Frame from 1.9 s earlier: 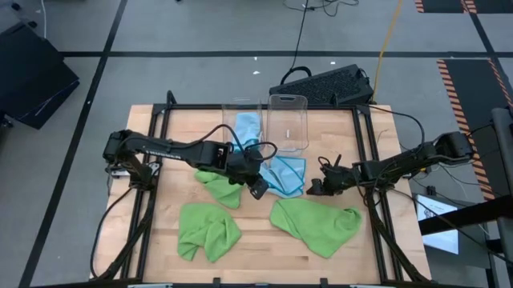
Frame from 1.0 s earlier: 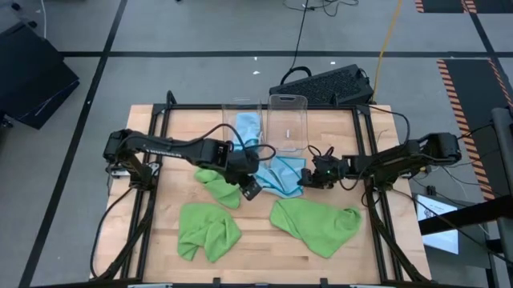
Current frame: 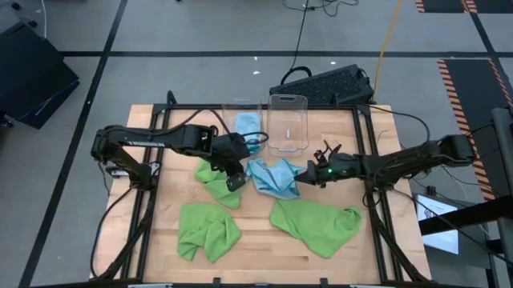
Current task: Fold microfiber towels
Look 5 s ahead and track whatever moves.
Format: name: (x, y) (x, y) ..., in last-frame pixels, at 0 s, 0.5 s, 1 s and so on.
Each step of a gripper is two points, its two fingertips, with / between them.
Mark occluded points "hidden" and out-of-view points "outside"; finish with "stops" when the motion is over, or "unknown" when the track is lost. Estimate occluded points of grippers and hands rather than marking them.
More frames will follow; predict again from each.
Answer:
robot's left gripper: (243, 168)/(245, 174) (263, 164)/(265, 173) (269, 163)/(273, 180) (274, 166)/(278, 183) (279, 162)/(280, 164) (274, 160)/(274, 160) (268, 166)/(268, 166) (268, 168)/(268, 169) (267, 169)/(267, 169) (267, 168)/(268, 169) (267, 158)/(270, 165)
robot's right gripper: (293, 178)/(293, 178) (289, 171)/(289, 171) (289, 166)/(289, 166) (289, 165)/(289, 165) (289, 160)/(289, 160) (292, 155)/(291, 157) (296, 146)/(292, 146) (286, 163)/(285, 148) (274, 164)/(274, 153) (274, 159)/(274, 158) (283, 151)/(283, 150)

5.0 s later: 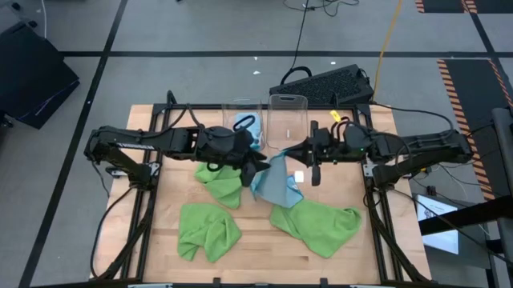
light blue microfiber towel: (276, 183) (278, 183) (278, 182) (279, 177) (282, 174) (282, 174) (281, 175) (278, 174) (270, 170) (259, 162) (253, 171)
robot's left gripper: (267, 158)/(270, 165) (262, 159)/(268, 169) (252, 173)/(257, 183) (253, 182)/(256, 193) (257, 176)/(264, 186) (263, 172)/(270, 182) (261, 175)/(265, 180) (264, 183)/(265, 183) (248, 180)/(248, 180) (223, 156)/(223, 156) (212, 166)/(212, 166)
robot's right gripper: (283, 151)/(283, 150) (290, 152)/(290, 152) (290, 152)/(290, 152) (290, 141)/(290, 141) (290, 137)/(290, 137) (289, 141)/(289, 141) (289, 141)/(289, 141) (290, 146)/(290, 146) (300, 142)/(300, 142) (299, 127)/(299, 127) (291, 158)/(291, 158)

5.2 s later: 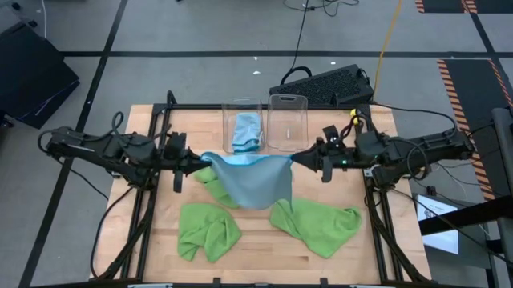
light blue microfiber towel: (253, 179) (252, 160) (256, 163) (263, 174) (264, 170) (266, 158) (269, 160) (266, 187) (266, 207) (271, 220) (273, 226)
robot's left gripper: (213, 163)/(213, 163) (214, 135)/(214, 135) (213, 164)/(213, 164) (219, 170)/(219, 170) (223, 168)/(223, 168) (226, 143)/(226, 143) (227, 150)/(227, 150) (214, 205)/(214, 205) (214, 239)/(214, 239) (210, 257)/(210, 257) (213, 272)/(213, 272)
robot's right gripper: (290, 156)/(290, 156) (292, 130)/(292, 130) (301, 144)/(301, 144) (317, 145)/(317, 144) (319, 153)/(319, 153) (318, 133)/(318, 133) (320, 147)/(320, 147) (327, 194)/(327, 194) (324, 231)/(324, 231) (335, 253)/(335, 253) (342, 269)/(342, 269)

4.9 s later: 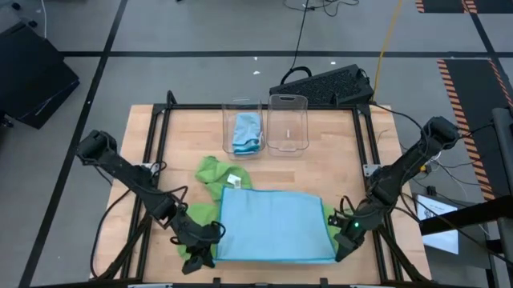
robot's left gripper: (213, 268)/(213, 268) (219, 257)/(219, 257) (223, 238)/(223, 239) (222, 225)/(222, 225) (224, 220)/(224, 220) (226, 213)/(226, 213) (222, 216)/(222, 216) (225, 209)/(225, 209) (223, 201)/(225, 207) (221, 211)/(225, 215) (220, 233)/(227, 235)
robot's right gripper: (338, 264)/(338, 264) (333, 254)/(333, 254) (324, 229)/(324, 229) (326, 216)/(326, 216) (323, 209)/(323, 209) (321, 209)/(321, 209) (320, 208)/(320, 208) (320, 208)/(320, 207) (318, 207)/(322, 205) (323, 205)/(327, 203) (325, 202)/(329, 200)

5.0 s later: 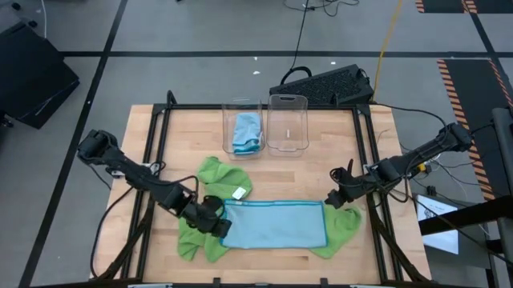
robot's left gripper: (220, 233)/(227, 235) (219, 245)/(231, 246) (221, 242)/(230, 243) (228, 244)/(228, 244) stops
robot's right gripper: (325, 202)/(329, 200) (326, 204)/(329, 201) (326, 204)/(329, 201) (316, 200)/(319, 198) (274, 196)/(275, 191) (237, 207)/(235, 202) (230, 207)/(226, 199) (229, 207)/(227, 198) (230, 210)/(227, 201) stops

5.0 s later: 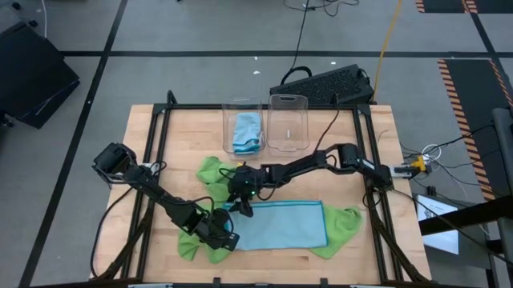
light blue microfiber towel: (274, 225) (274, 225) (274, 225) (272, 224) (268, 223) (264, 221) (263, 221) (264, 223) stops
green microfiber towel: (224, 182) (224, 182) (224, 183) (224, 185) (227, 192) (233, 207) (235, 212) stops
robot's left gripper: (230, 243)/(230, 243) (229, 243)/(229, 243) (227, 244)/(229, 245) (226, 242)/(227, 242) (223, 234)/(223, 234) (227, 220)/(227, 220) (221, 216)/(221, 217) (225, 222)/(225, 223) (225, 224)/(225, 224) (226, 222)/(226, 222) (228, 218)/(228, 218)
robot's right gripper: (229, 210)/(227, 202) (228, 210)/(228, 208) (227, 207)/(227, 207) (228, 205)/(228, 205) (239, 192)/(239, 192) (239, 192)/(239, 192) (238, 188)/(238, 186) (251, 207)/(250, 200) (245, 207)/(243, 196) (249, 210)/(247, 201) (255, 211)/(254, 203)

